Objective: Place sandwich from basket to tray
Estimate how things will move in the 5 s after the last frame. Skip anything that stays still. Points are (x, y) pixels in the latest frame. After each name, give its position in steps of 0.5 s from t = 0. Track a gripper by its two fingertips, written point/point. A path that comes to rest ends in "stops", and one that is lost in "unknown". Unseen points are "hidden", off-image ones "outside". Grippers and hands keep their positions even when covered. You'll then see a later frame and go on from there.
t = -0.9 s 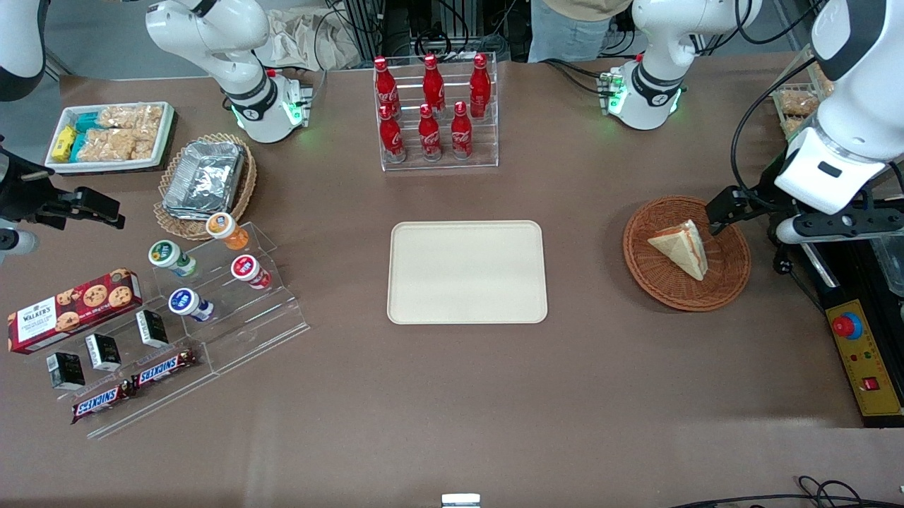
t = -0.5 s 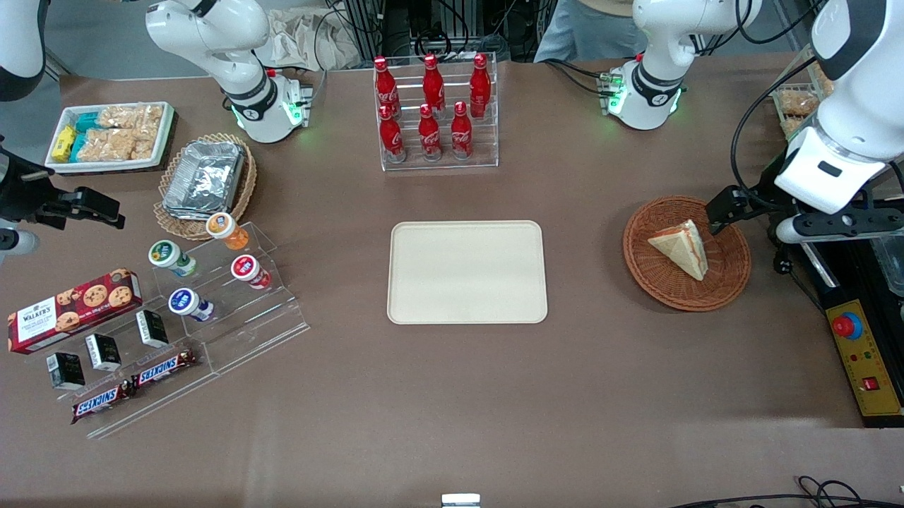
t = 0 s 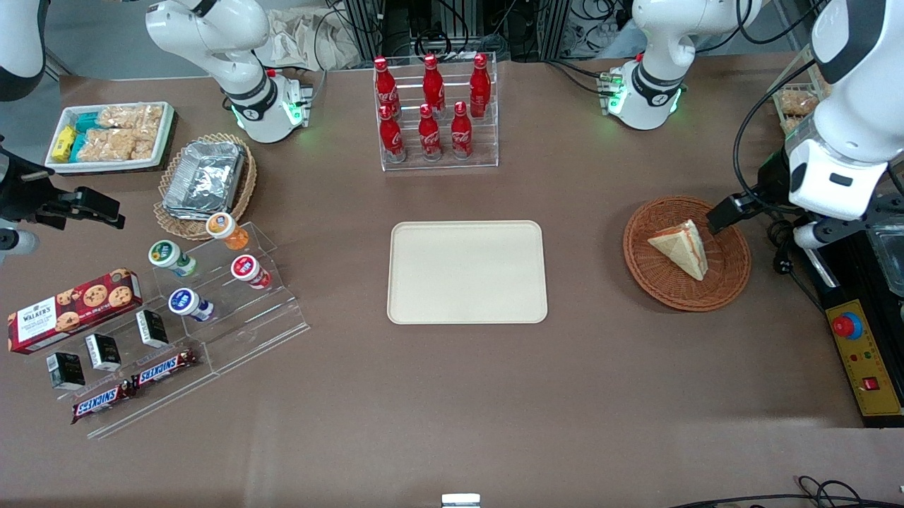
triangular sandwich: (682, 248) (682, 248) (682, 248) (682, 248) (682, 248) (682, 248) (682, 248) (682, 248) (690, 250) (685, 236) (649, 223)
gripper: (713, 231)/(759, 211) (729, 226)/(763, 193) (735, 225)/(762, 189) (712, 240)/(734, 206) (694, 242)/(715, 210) (680, 243)/(699, 213) (671, 246)/(690, 218) (673, 251)/(692, 225) (682, 252)/(691, 241) (680, 236)/(689, 231) (645, 210)/(658, 208)

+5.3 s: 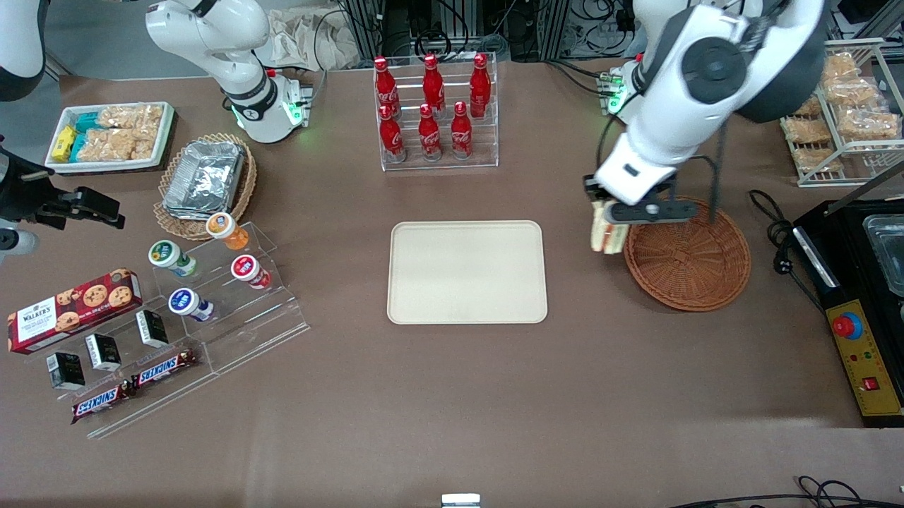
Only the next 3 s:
triangular sandwich: (609, 224) (540, 250) (523, 266) stops
gripper: (598, 204)/(611, 203) (536, 229)/(547, 228) (516, 258)/(526, 258) (514, 262)/(531, 262) (506, 261)/(542, 261) (523, 249)/(566, 247) (610, 253)/(658, 243)

